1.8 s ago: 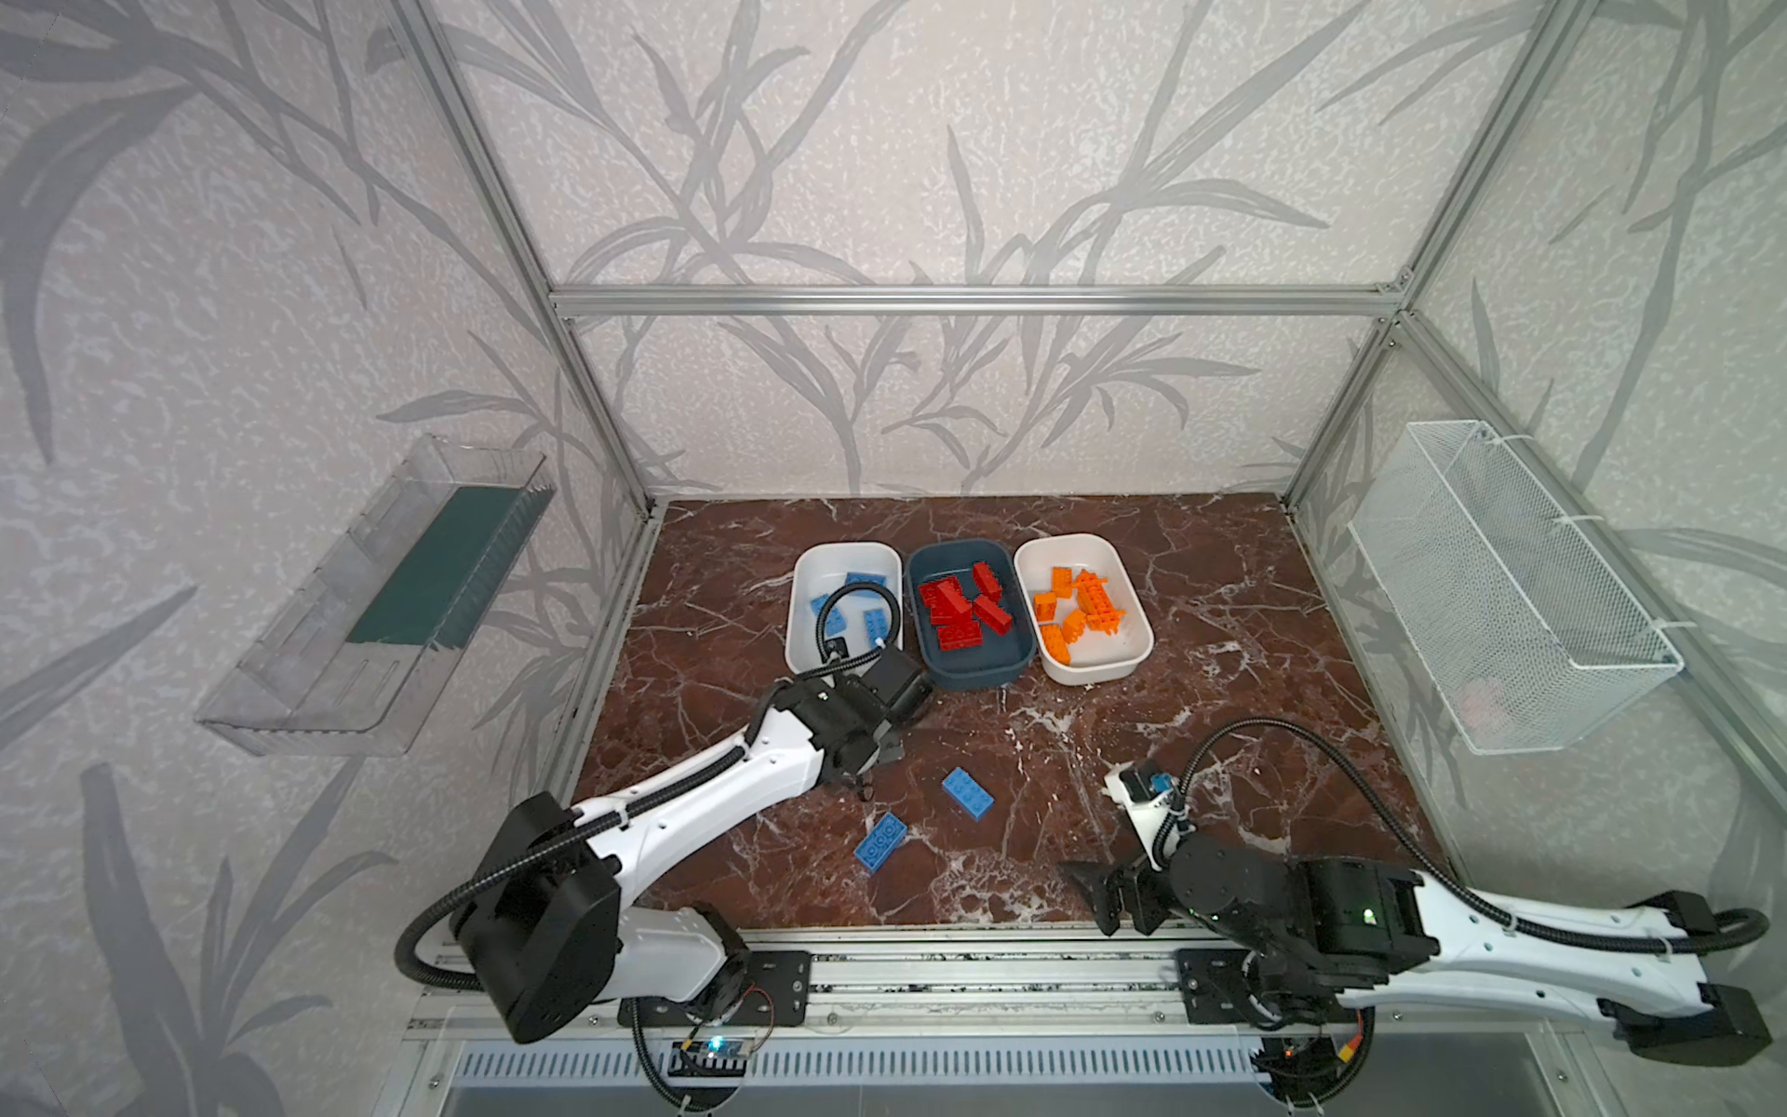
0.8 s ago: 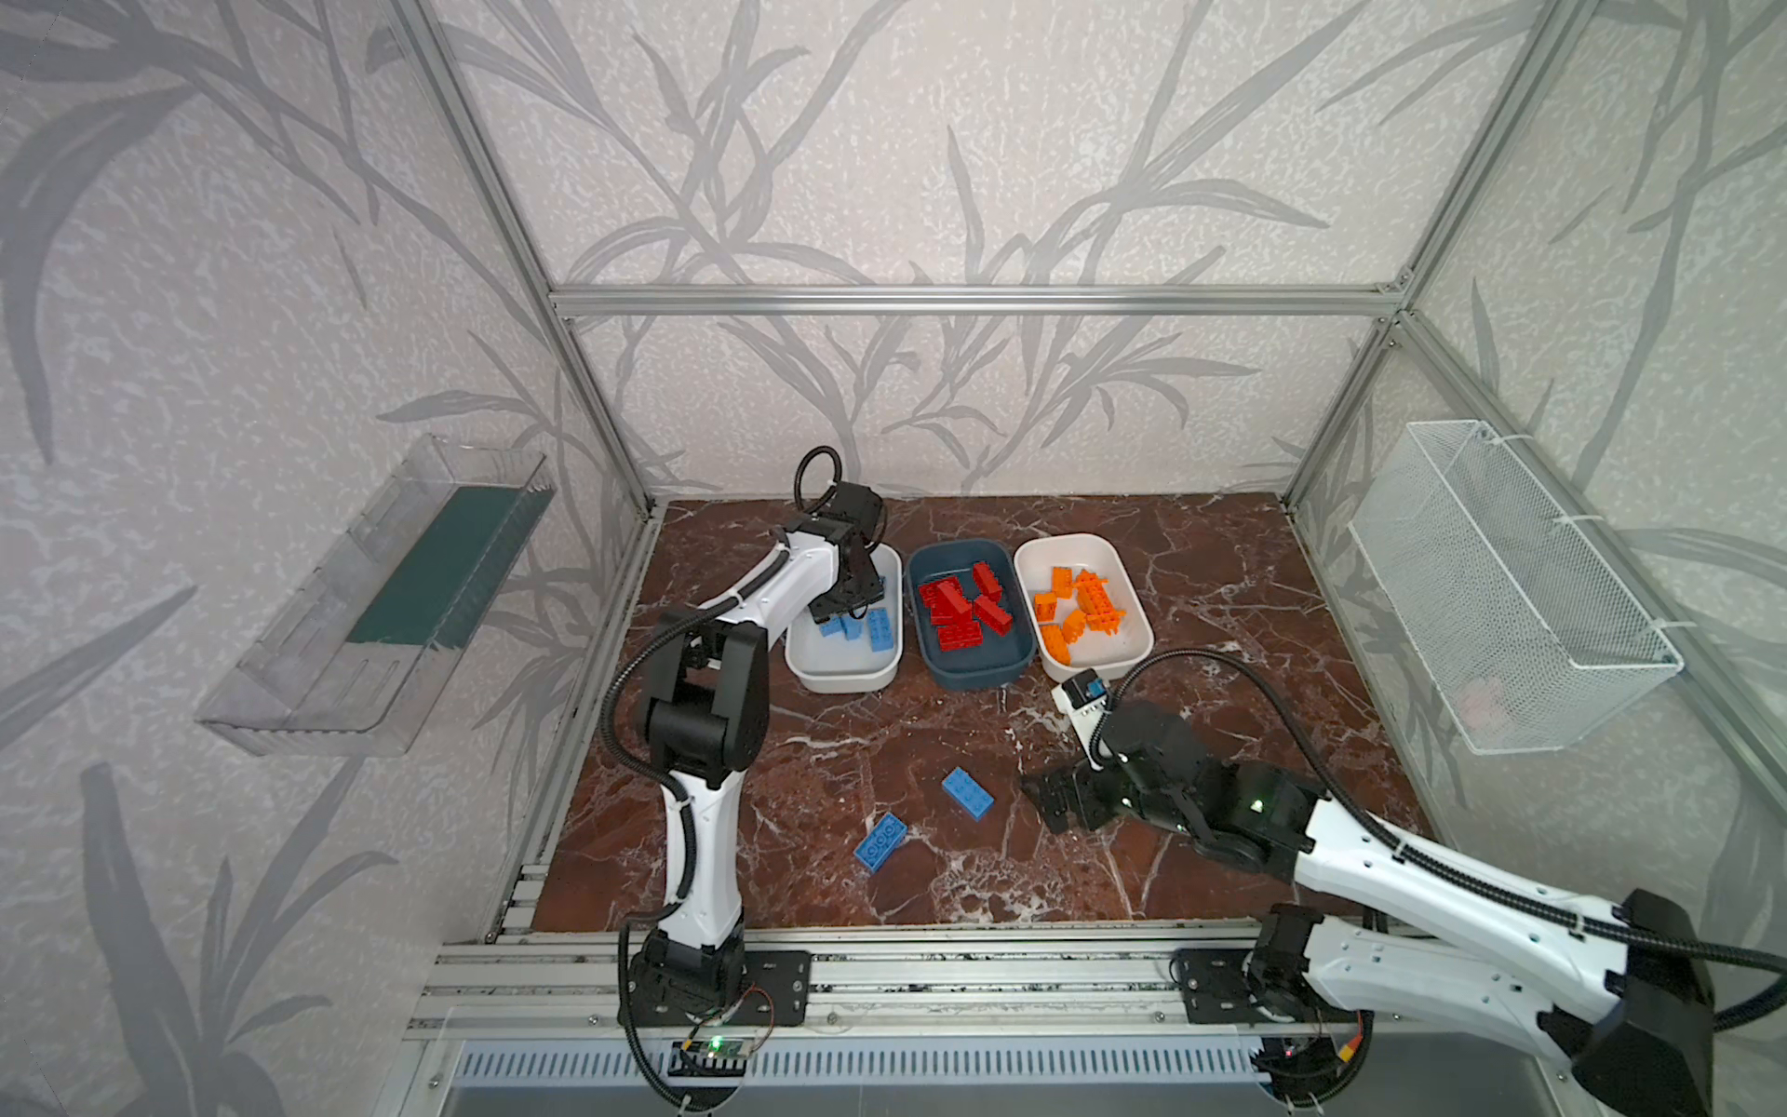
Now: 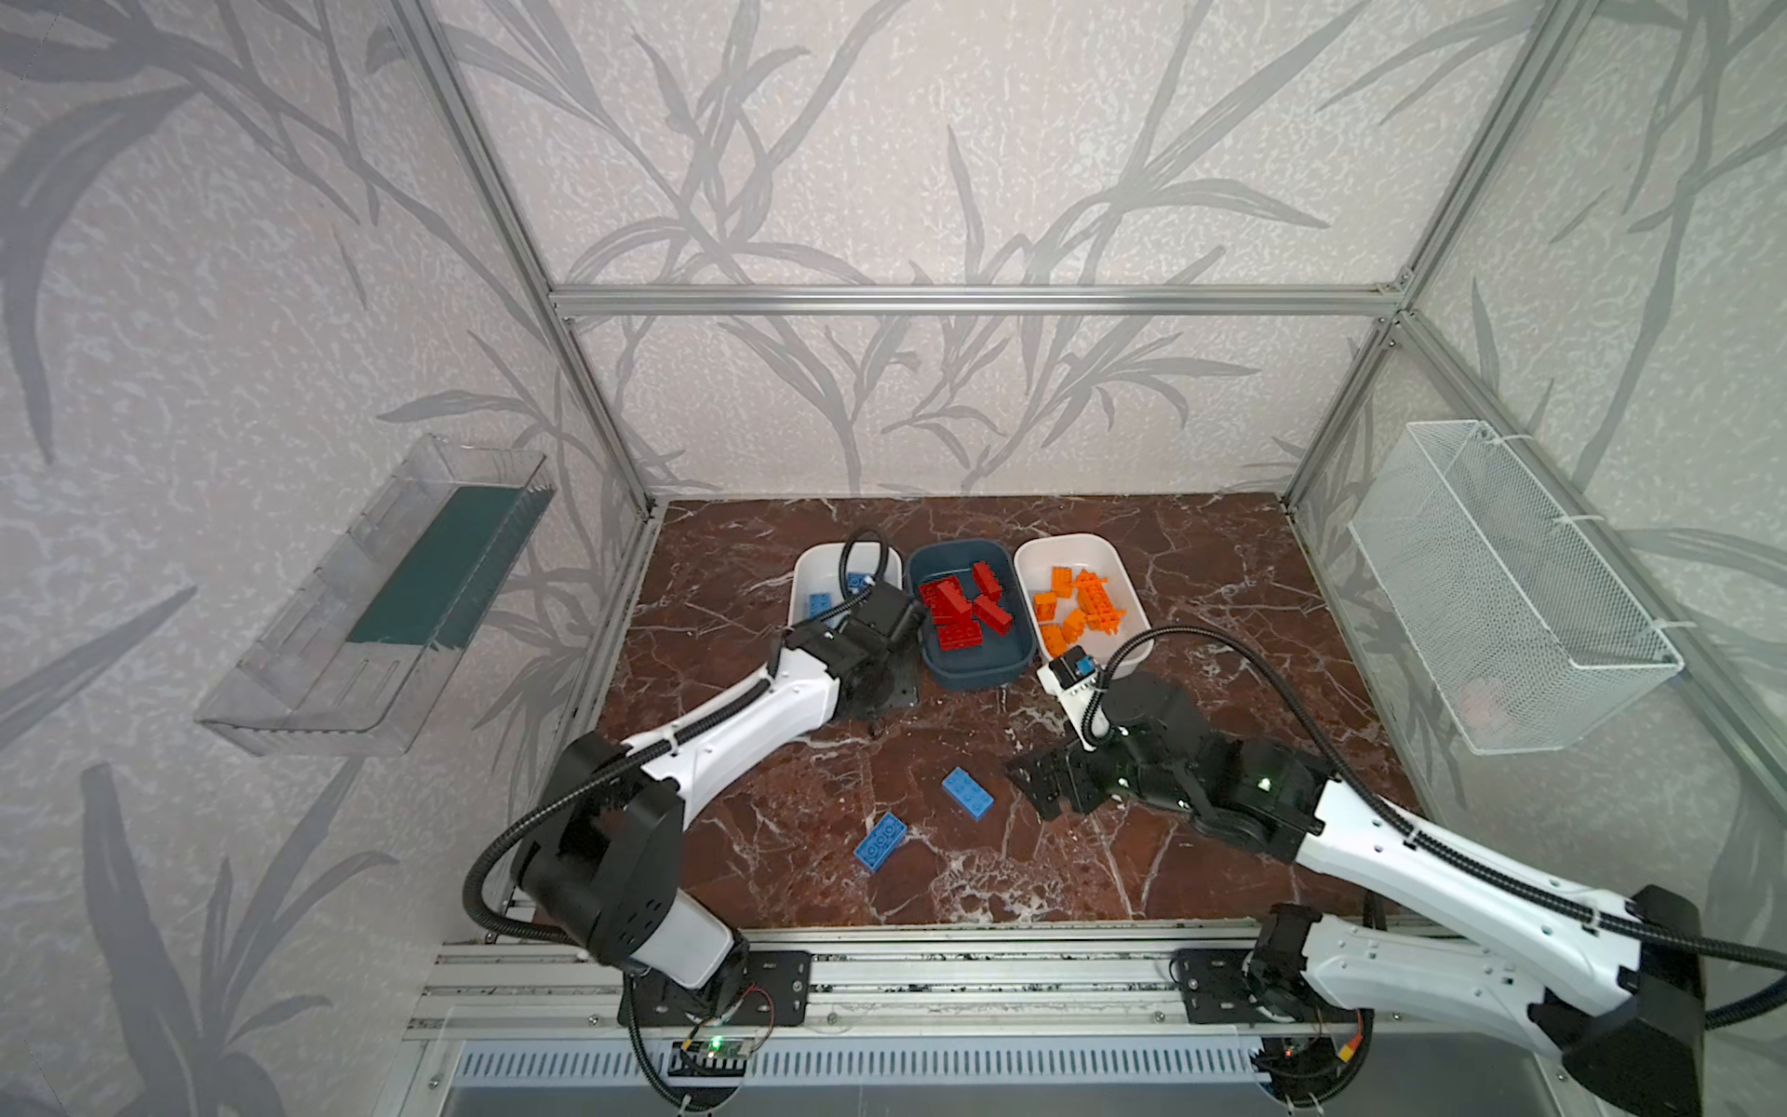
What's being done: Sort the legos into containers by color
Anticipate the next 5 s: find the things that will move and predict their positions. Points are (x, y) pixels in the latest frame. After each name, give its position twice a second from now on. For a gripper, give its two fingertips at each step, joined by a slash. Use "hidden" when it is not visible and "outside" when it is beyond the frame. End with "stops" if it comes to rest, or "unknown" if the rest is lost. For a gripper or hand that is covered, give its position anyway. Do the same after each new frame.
blue lego brick: (880, 841) (880, 841) hidden hidden hidden hidden hidden hidden hidden (832, 581) (832, 581)
robot's left gripper: (861, 692)/(905, 683) (862, 794)/(910, 799) (852, 841)/(905, 848) (868, 845)/(887, 847) (886, 821)/(905, 823) (888, 742)/(908, 743) (834, 650)/(851, 645) (826, 588)/(842, 583) (824, 601)/(857, 591) (891, 701)/(934, 694) (939, 793)/(996, 787)
robot's right gripper: (1005, 768)/(1060, 730) (1018, 834)/(1072, 785) (1021, 857)/(1079, 805) (1024, 856)/(1083, 804) (1045, 849)/(1104, 799) (1052, 844)/(1110, 791) (1033, 832)/(1088, 784) (1041, 794)/(1095, 761) (1036, 789)/(1088, 759) (1061, 797)/(1115, 769) (1094, 809)/(1148, 784)

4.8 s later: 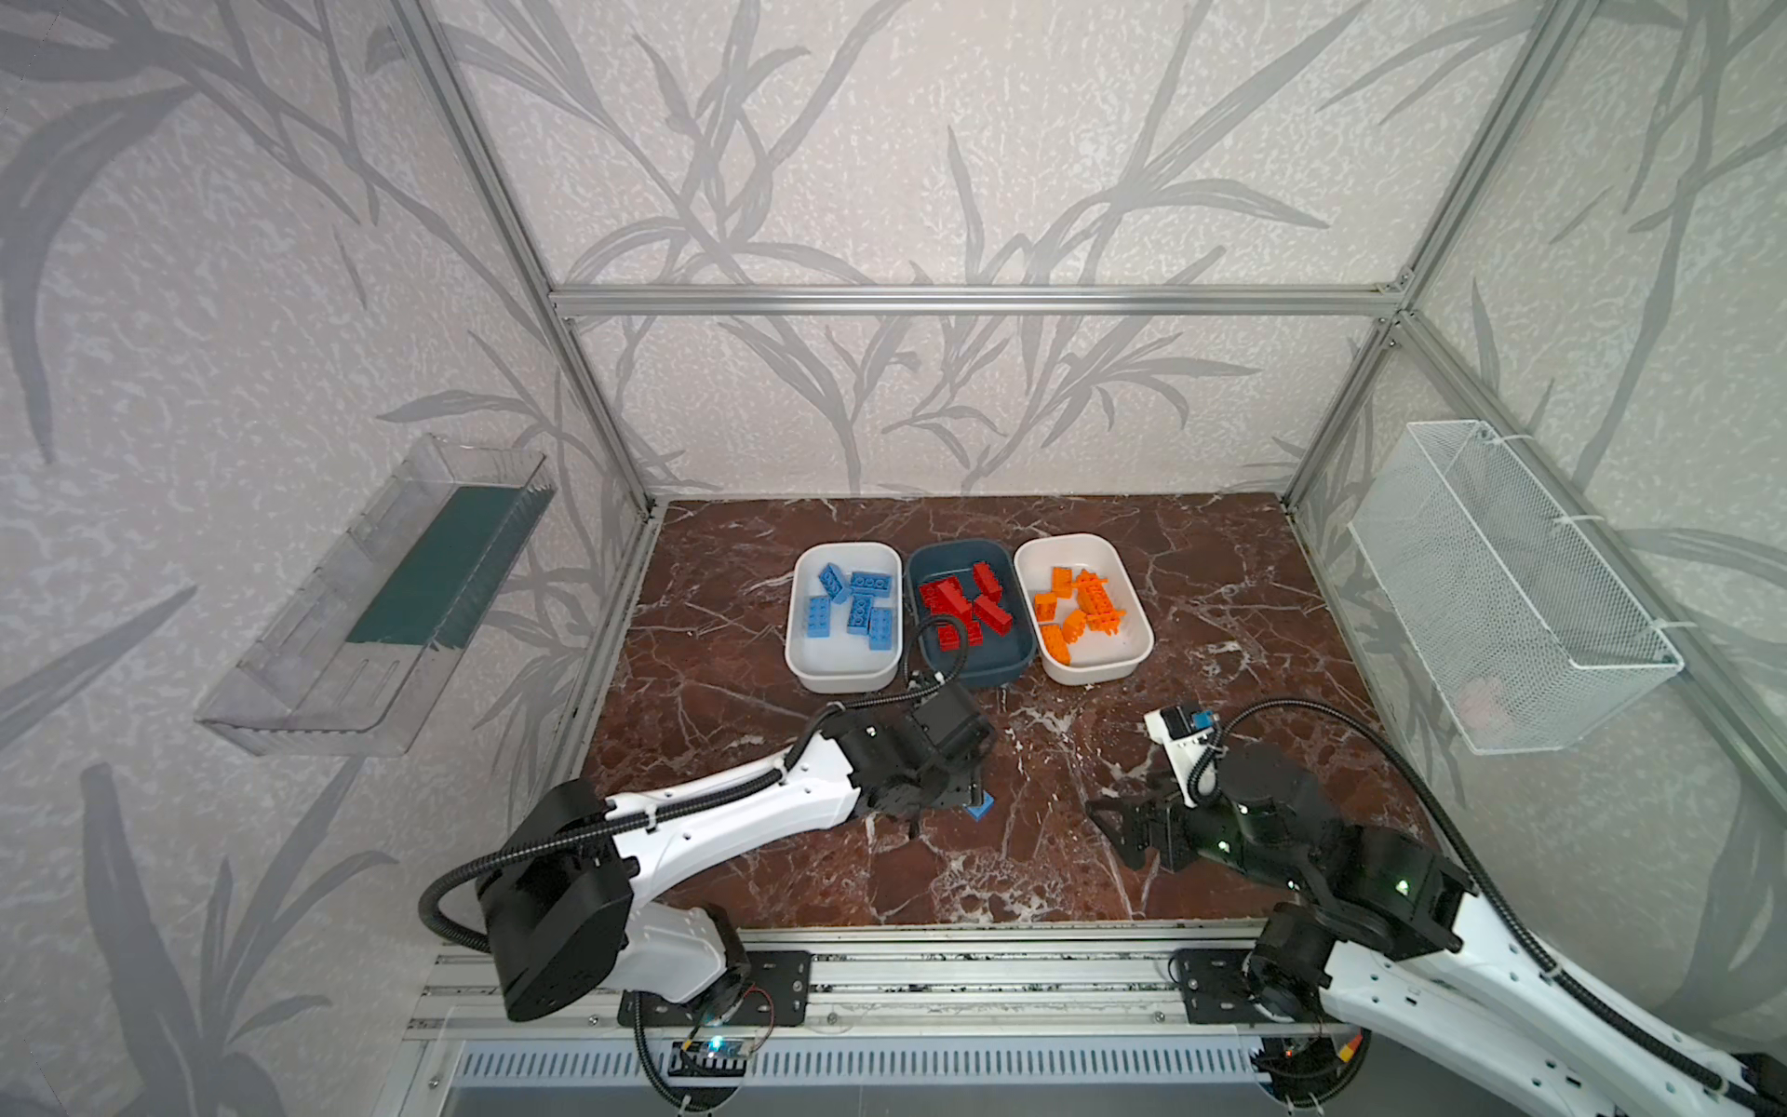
blue lego brick: (966, 793) hidden hidden (974, 801) (966, 807) (874, 679) (829, 648) stops
robot's left gripper: (921, 778)/(974, 774) (945, 805)/(1004, 797) (948, 799)/(1006, 791) (972, 787)/(999, 784) (961, 783)/(980, 784) (867, 658)/(885, 653) (811, 633)/(841, 619) (803, 635)/(852, 613) (786, 645)/(842, 627) (752, 670)/(816, 662) (716, 693)/(781, 686)
robot's right gripper: (1087, 806)/(1142, 780) (1106, 814)/(1159, 789) (1107, 823)/(1160, 798) (1105, 827)/(1158, 802) (1103, 828)/(1157, 801) (1098, 820)/(1154, 794) (1081, 798)/(1141, 772) (1069, 776)/(1130, 752) (1081, 767)/(1144, 746) (1110, 775)/(1178, 755) (1131, 741)/(1204, 724)

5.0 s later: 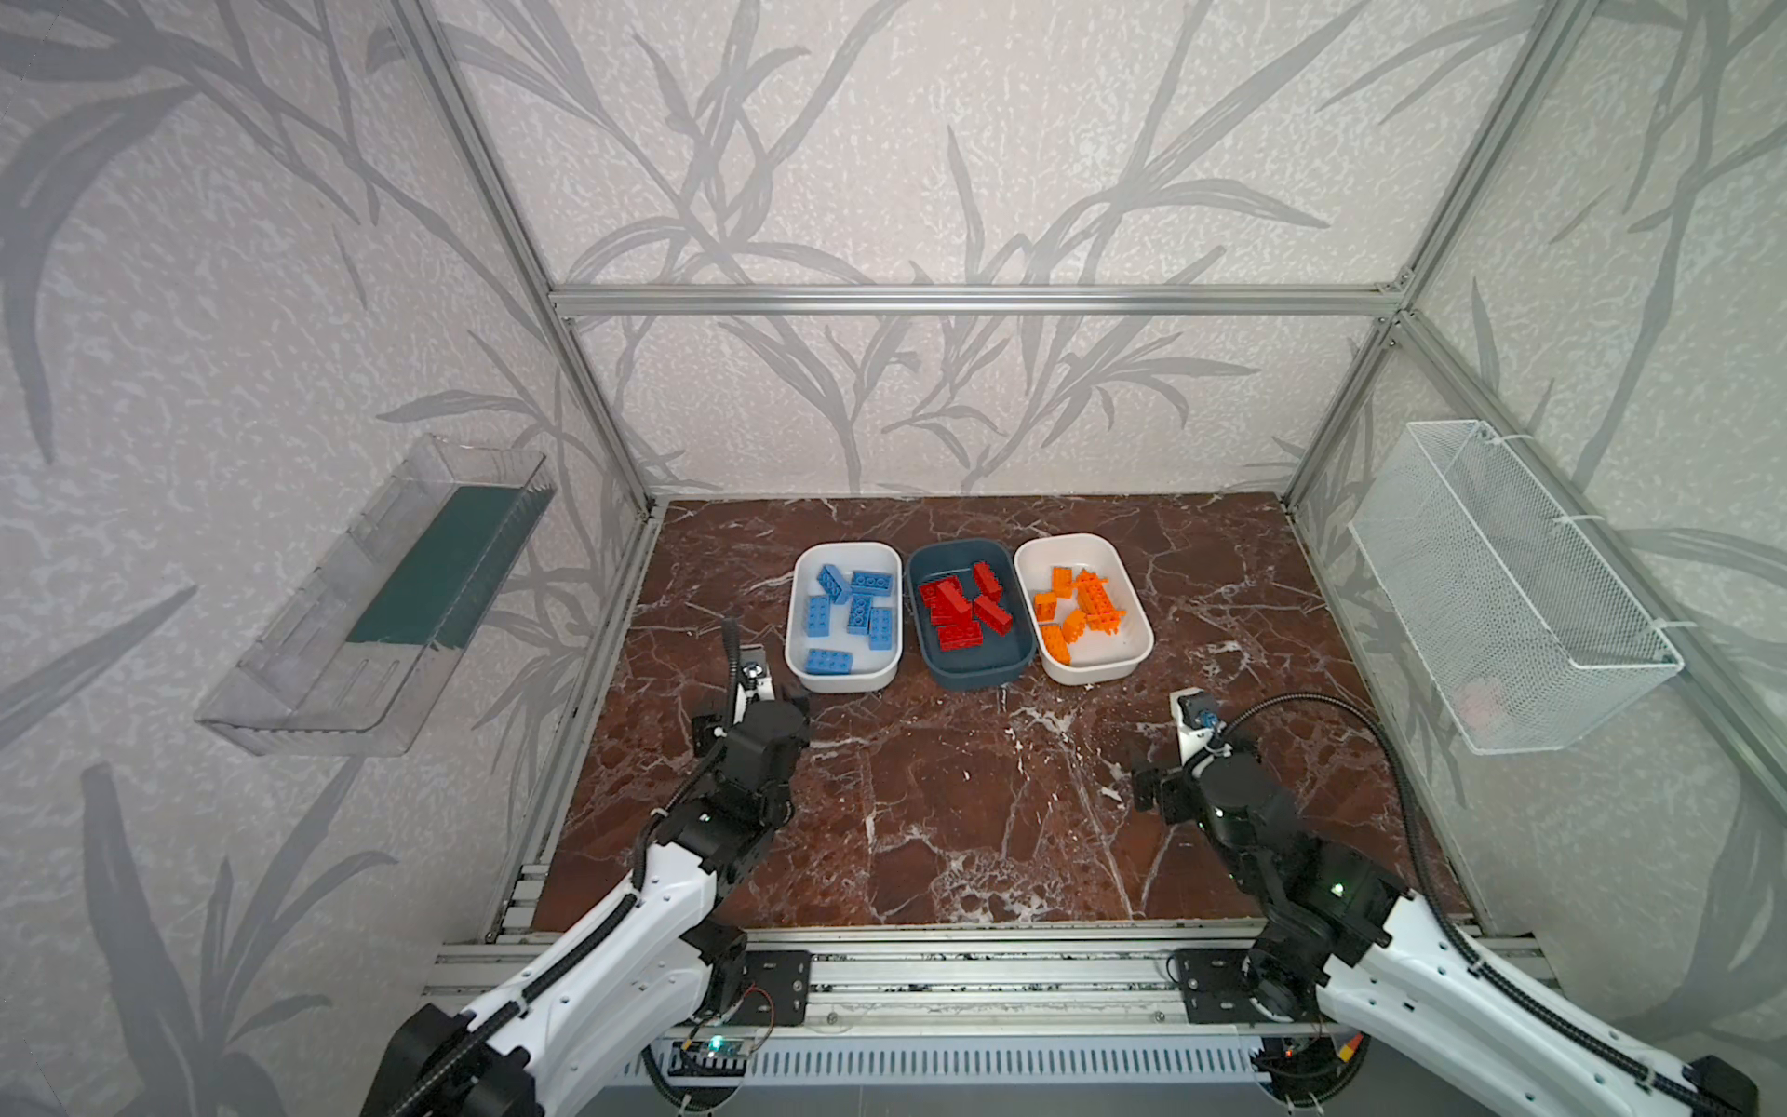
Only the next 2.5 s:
robot's left gripper: (716, 693)/(781, 686) (680, 694)/(743, 676) (703, 661)/(761, 650) stops
robot's right gripper: (1131, 741)/(1204, 724) (1188, 686)/(1261, 690) (1166, 664)/(1233, 664) (1156, 645)/(1221, 642) stops

